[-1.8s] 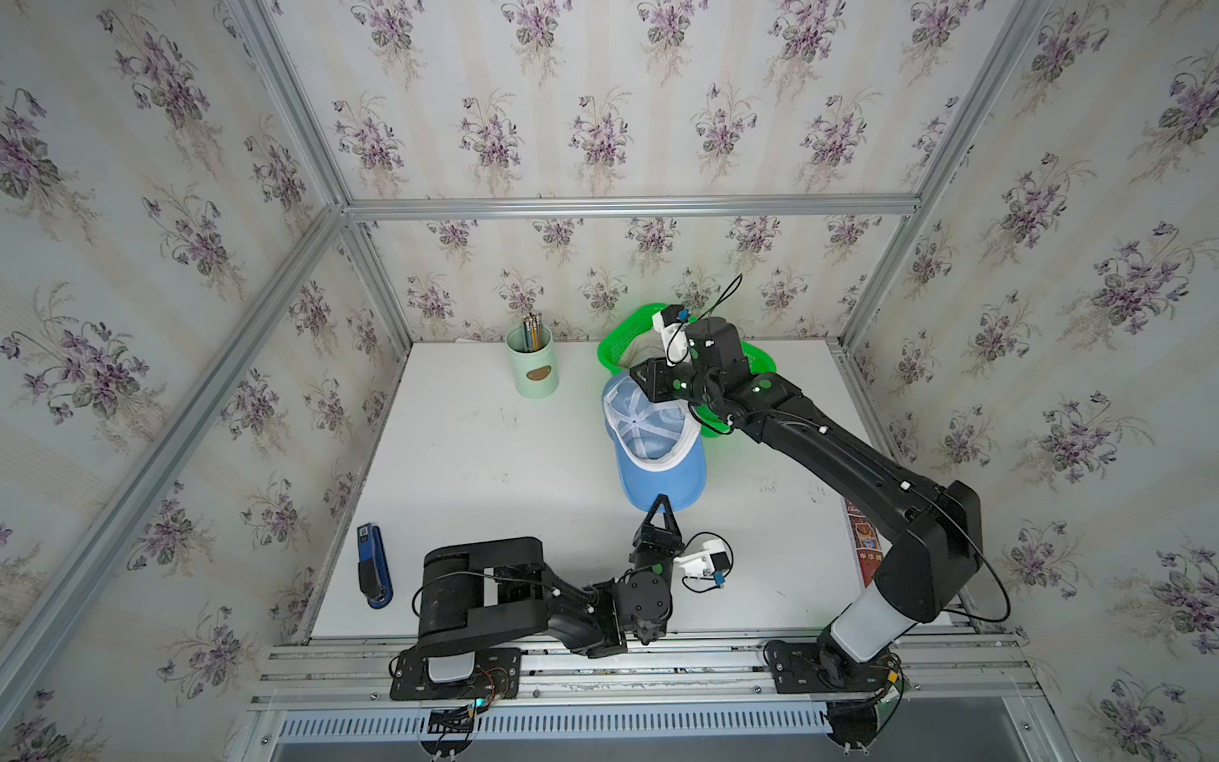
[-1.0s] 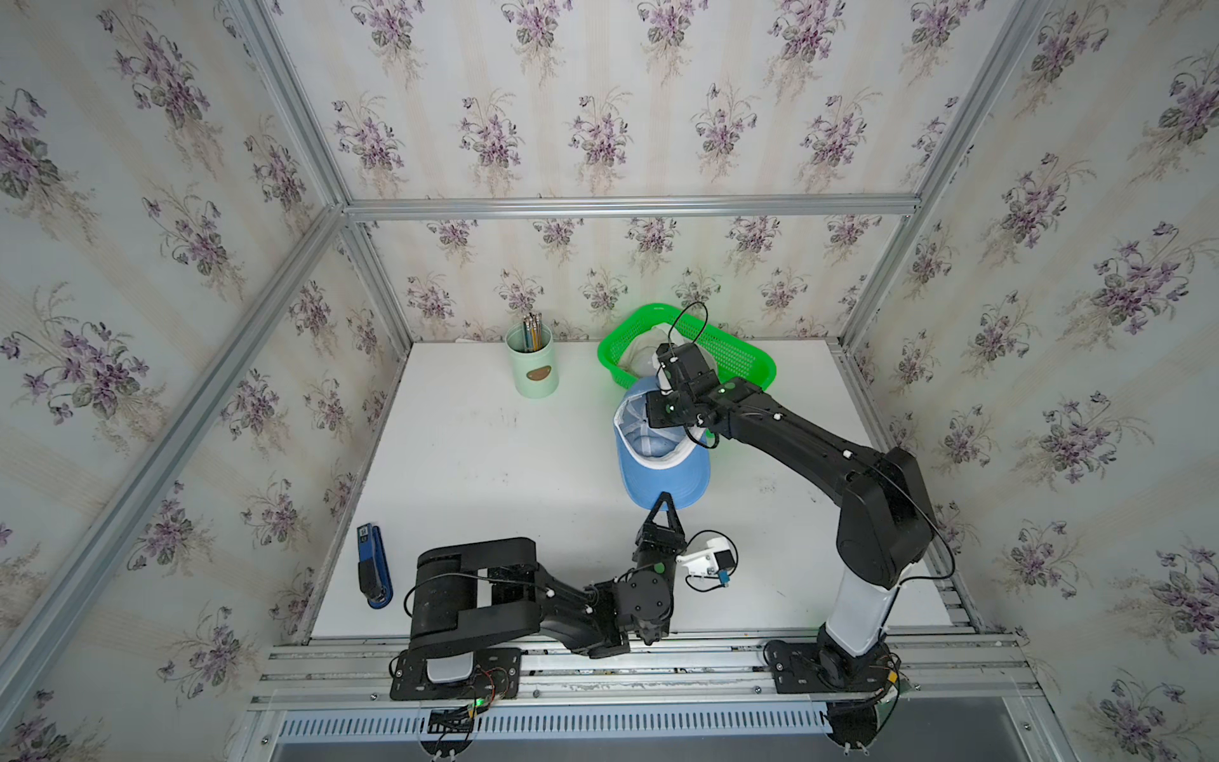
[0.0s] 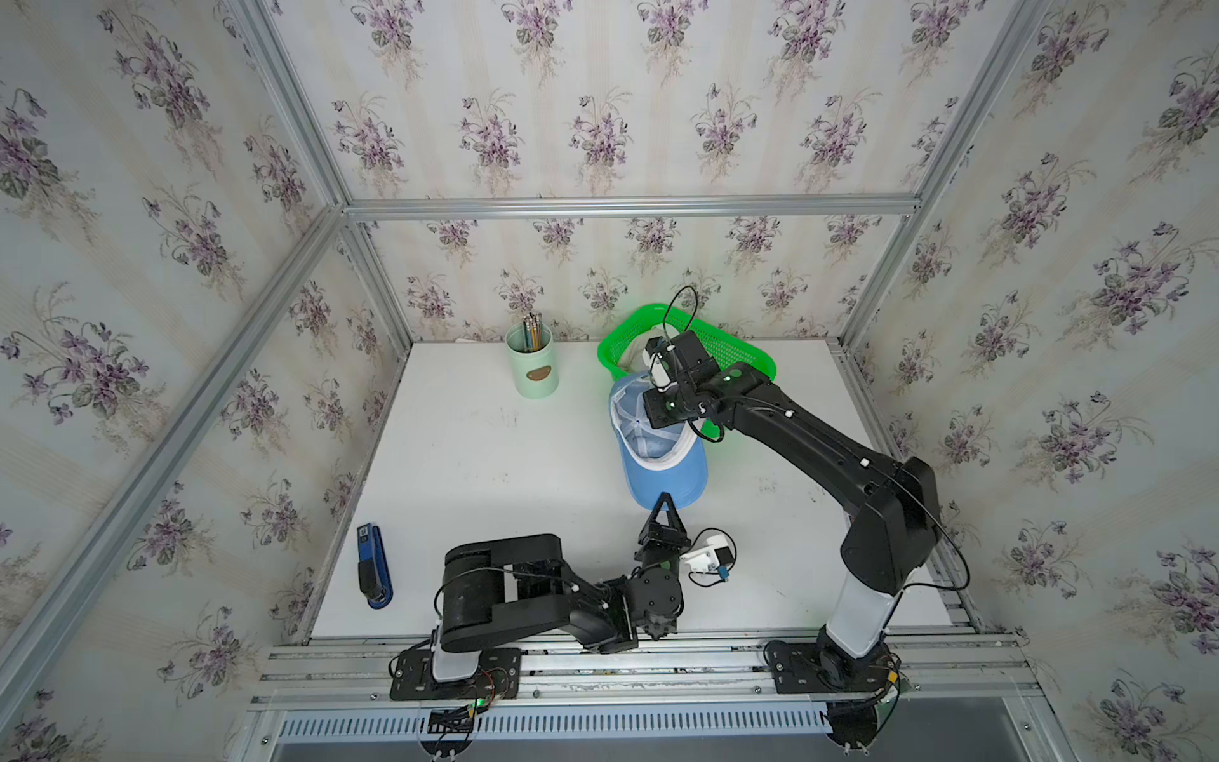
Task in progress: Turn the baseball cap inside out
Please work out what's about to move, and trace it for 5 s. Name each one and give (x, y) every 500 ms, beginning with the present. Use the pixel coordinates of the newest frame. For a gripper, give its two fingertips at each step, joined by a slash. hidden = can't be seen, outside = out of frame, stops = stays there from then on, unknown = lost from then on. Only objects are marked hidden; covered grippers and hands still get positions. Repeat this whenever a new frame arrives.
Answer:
blue baseball cap: (659, 440) (659, 440) (659, 439) (659, 438) (659, 437) (652, 432) (647, 429) (653, 429) (647, 428) (637, 430) (629, 434)
robot's right gripper: (648, 409)/(659, 406) (664, 418)/(673, 415) (666, 385)/(682, 381) (659, 401)/(673, 397) (667, 404)/(683, 399) (667, 380)/(686, 377) (674, 380)/(697, 377) (681, 373)/(690, 372) (684, 378)/(686, 377) (670, 372)/(680, 369) (660, 369)/(686, 357)

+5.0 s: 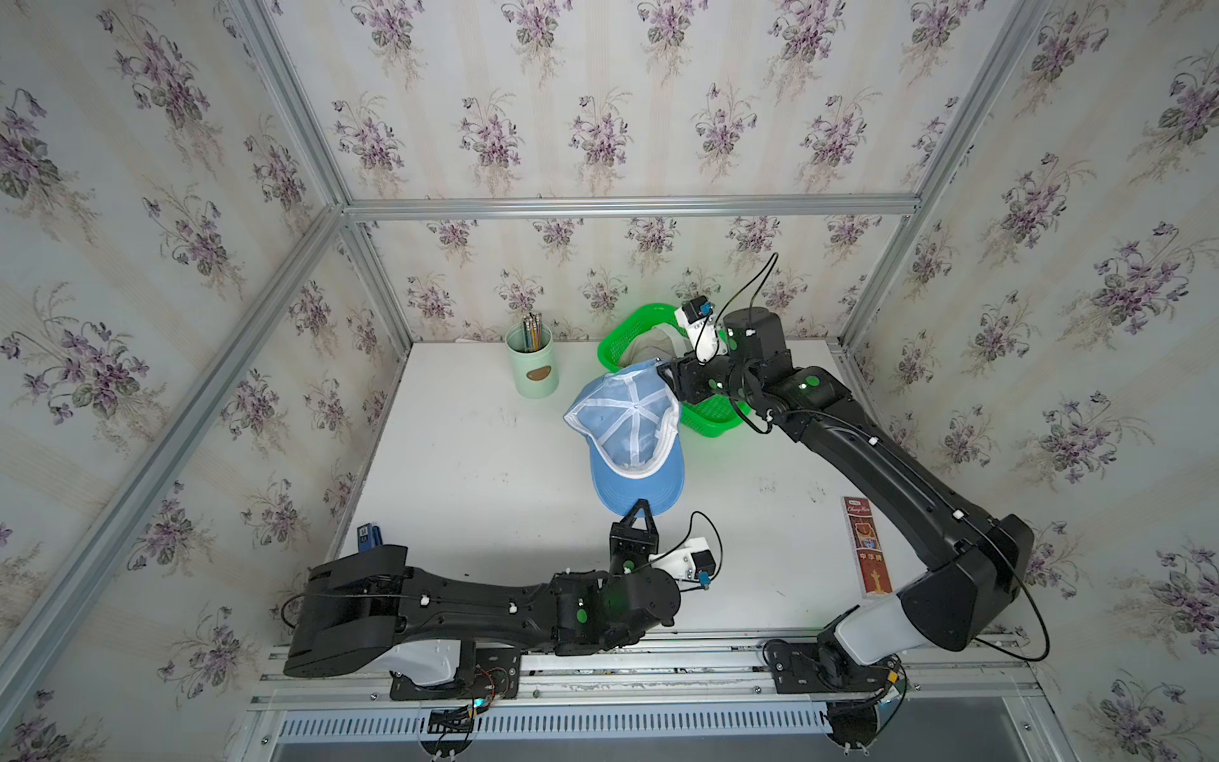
blue baseball cap: (629, 434) (635, 449) (644, 471) (651, 475) (653, 476) (647, 475) (643, 468) (640, 461) (638, 458) (639, 453) (630, 442)
robot's left gripper: (644, 502)/(644, 504) (640, 505)/(640, 507) (634, 531)/(633, 533) (638, 531)/(638, 532) (643, 531)/(642, 533) (640, 531)/(639, 532) (633, 522)/(633, 523) (634, 516)/(633, 517) (633, 511)/(633, 513) (638, 510)/(637, 512) (629, 503)/(629, 504)
robot's right gripper: (660, 369)/(686, 357) (679, 422)/(705, 410) (674, 395)/(681, 390) (649, 439)/(653, 437) (653, 435)/(656, 433) (648, 418)/(657, 414) (647, 409)/(655, 405) (659, 430)/(668, 424) (636, 427)/(646, 421) (611, 411)/(618, 407) (621, 403)/(636, 396)

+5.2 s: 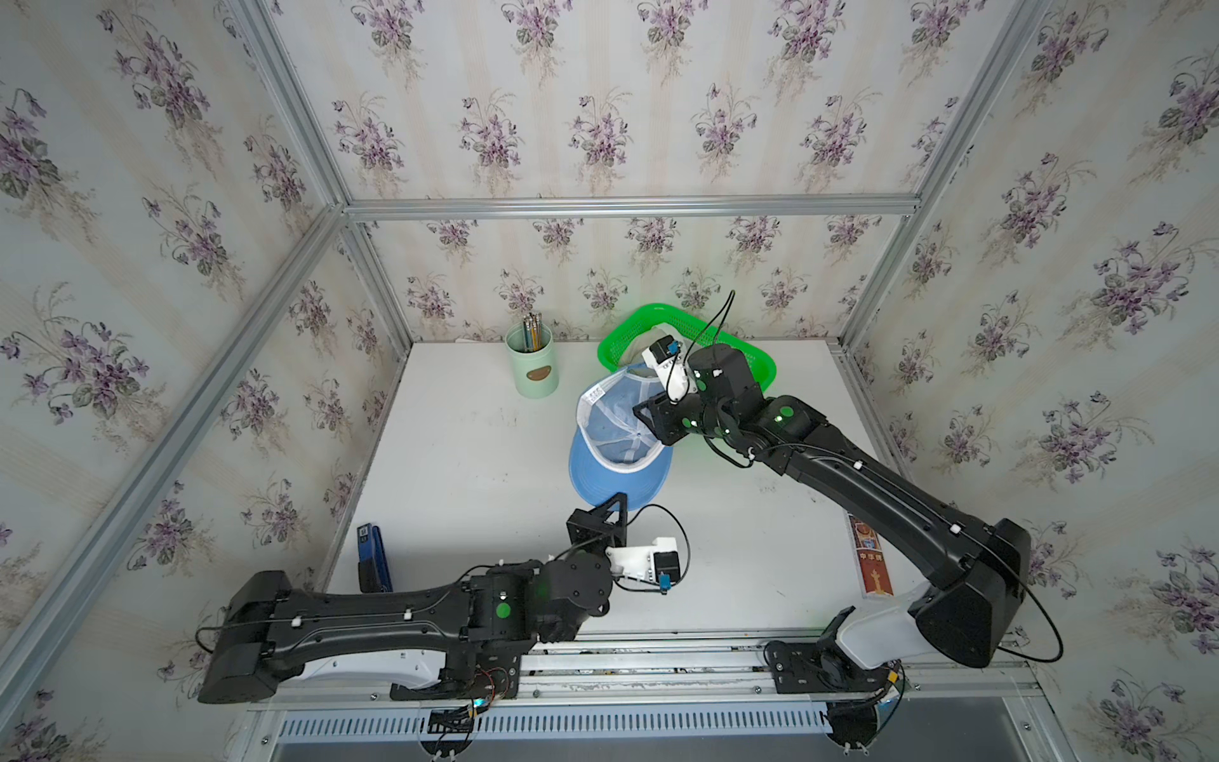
blue baseball cap: (623, 436) (596, 440) (579, 448) (577, 457) (555, 454) (545, 424) (553, 406) (568, 438) (562, 459) (543, 459) (537, 455)
robot's left gripper: (624, 495)/(624, 497) (581, 479)/(582, 481) (551, 449)/(553, 450) (536, 445)/(538, 444) (509, 444)/(510, 443) (495, 446)/(495, 445) (503, 417)/(503, 416) (514, 443)/(514, 441) (508, 463)/(508, 455) (471, 439)/(491, 415) (463, 445)/(502, 426)
robot's right gripper: (635, 410)/(651, 401) (698, 364)/(724, 361) (682, 393)/(705, 391) (651, 436)/(671, 428) (644, 430)/(664, 422) (637, 431)/(658, 424) (637, 427)/(658, 419) (636, 425)/(658, 417) (638, 428)/(660, 420) (637, 432)/(658, 424) (622, 437)/(642, 428)

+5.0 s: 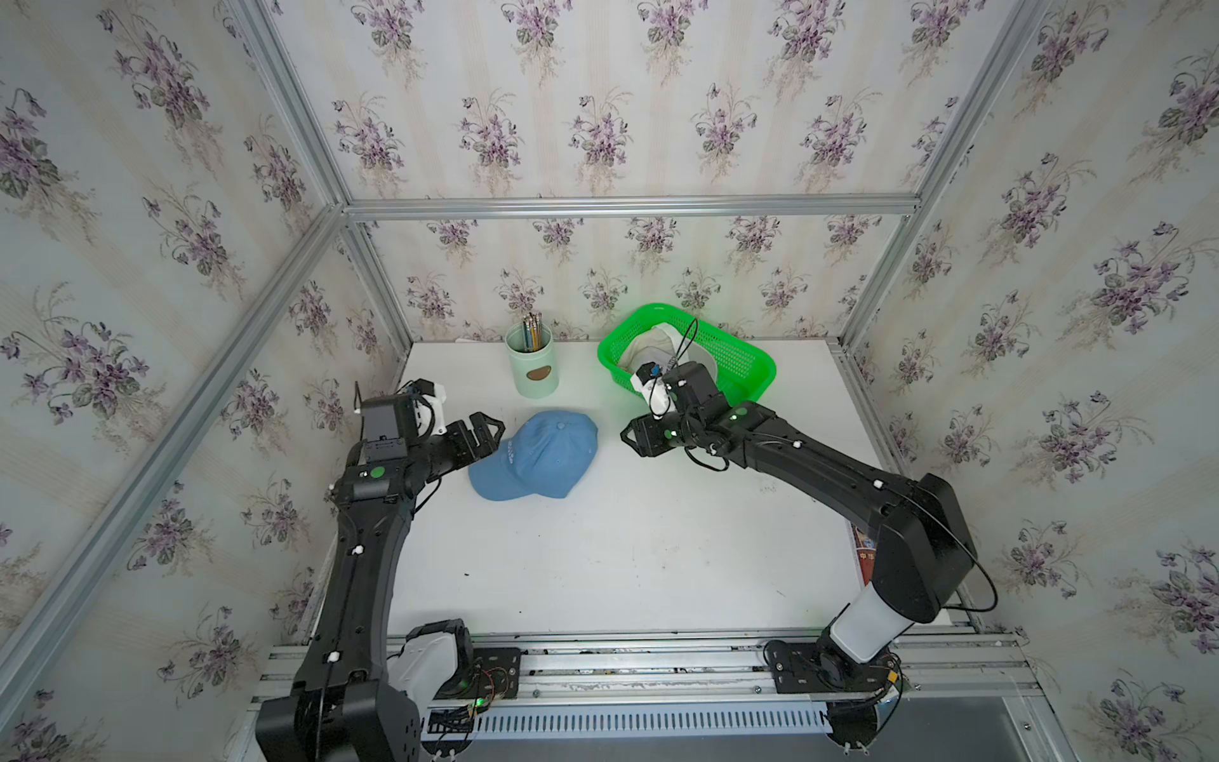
robot's left gripper: (463, 445)/(502, 426) (475, 436)/(528, 442) (490, 420)/(541, 437) (525, 405)/(574, 421) (521, 357)/(569, 380) (537, 394)/(576, 409) (545, 407)/(576, 410) (551, 417)/(573, 419) stops
robot's right gripper: (622, 437)/(642, 428) (588, 427)/(609, 419) (603, 433)/(624, 427) (628, 440)/(649, 436) (667, 370)/(691, 369) (659, 393)/(682, 391) (656, 400)/(678, 399) stops

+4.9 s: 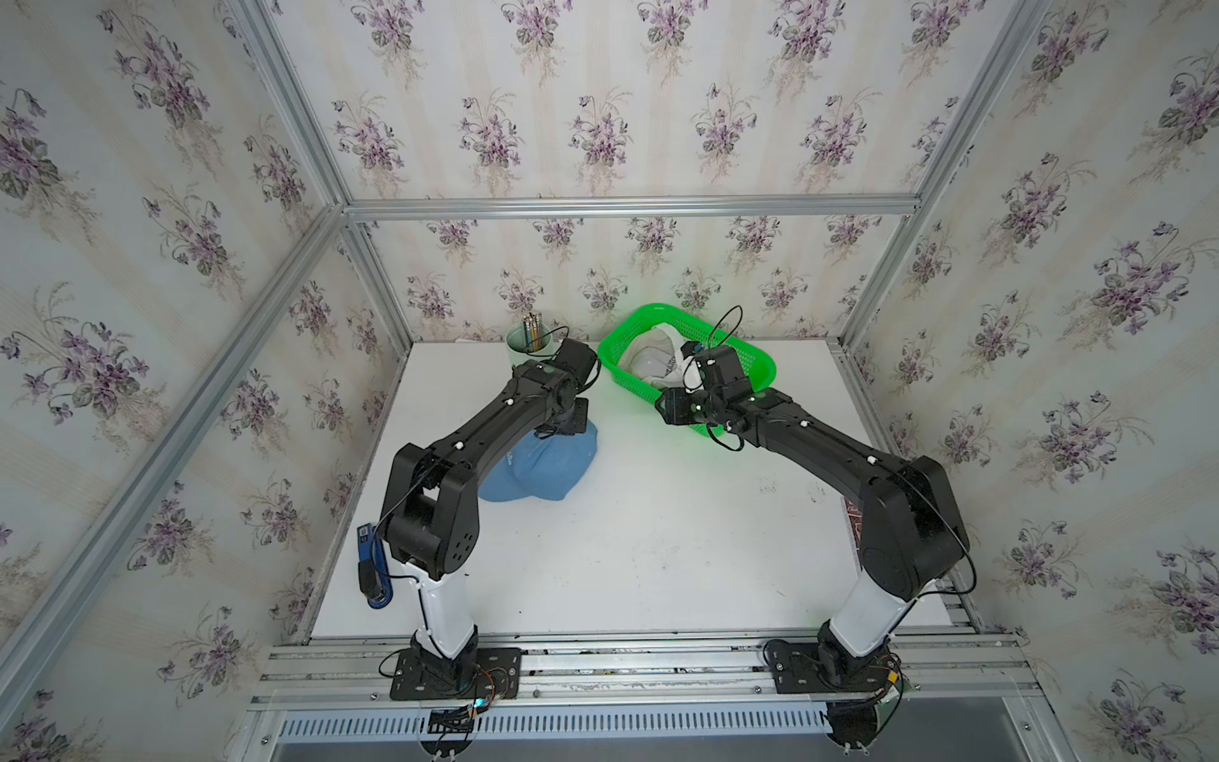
blue baseball cap: (537, 457) (545, 459) (547, 459) (549, 459) (549, 459) (547, 459) (554, 459) (551, 470) stops
robot's left gripper: (557, 424)/(566, 425) (555, 412)/(567, 415) (562, 424)/(583, 428) (562, 424)/(580, 428) (565, 427)/(576, 430) (565, 426)/(573, 428) (560, 424)/(567, 426) (563, 437)/(569, 438) (563, 437)/(573, 439) (567, 441)/(585, 447) (570, 444)/(586, 450)
robot's right gripper: (657, 404)/(679, 403) (657, 404)/(679, 403) (657, 408)/(679, 406) (657, 408)/(679, 406) (657, 408)/(679, 407) (658, 408)/(679, 407) (638, 440)/(657, 435) (630, 462)/(648, 464) (617, 455)/(635, 462) (631, 455)/(649, 463) (628, 456)/(646, 463)

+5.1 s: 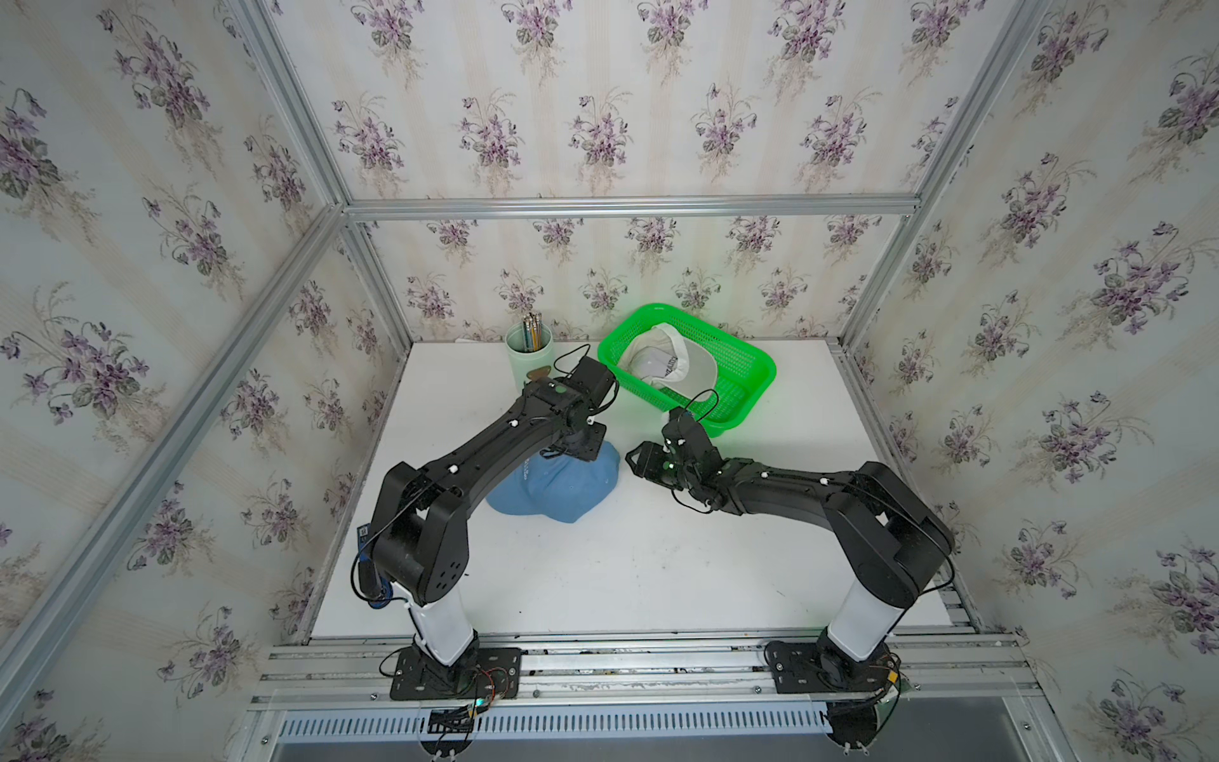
robot's left gripper: (571, 444)/(587, 449) (573, 450)/(587, 455) (571, 445)/(578, 447) (565, 443)/(572, 445) (566, 441)/(573, 443) (563, 440)/(570, 442) (556, 443)/(563, 444) (546, 445)/(557, 448) (538, 421)/(563, 427) (555, 394)/(601, 415) (561, 424)/(606, 445)
robot's right gripper: (628, 456)/(646, 464) (627, 457)/(645, 464) (621, 462)/(639, 467) (609, 457)/(625, 463) (606, 462)/(618, 467) (609, 467)/(614, 468) (604, 470)/(611, 472) (605, 453)/(621, 456) (626, 416)/(646, 419) (685, 372)/(707, 377) (678, 366)/(699, 371)

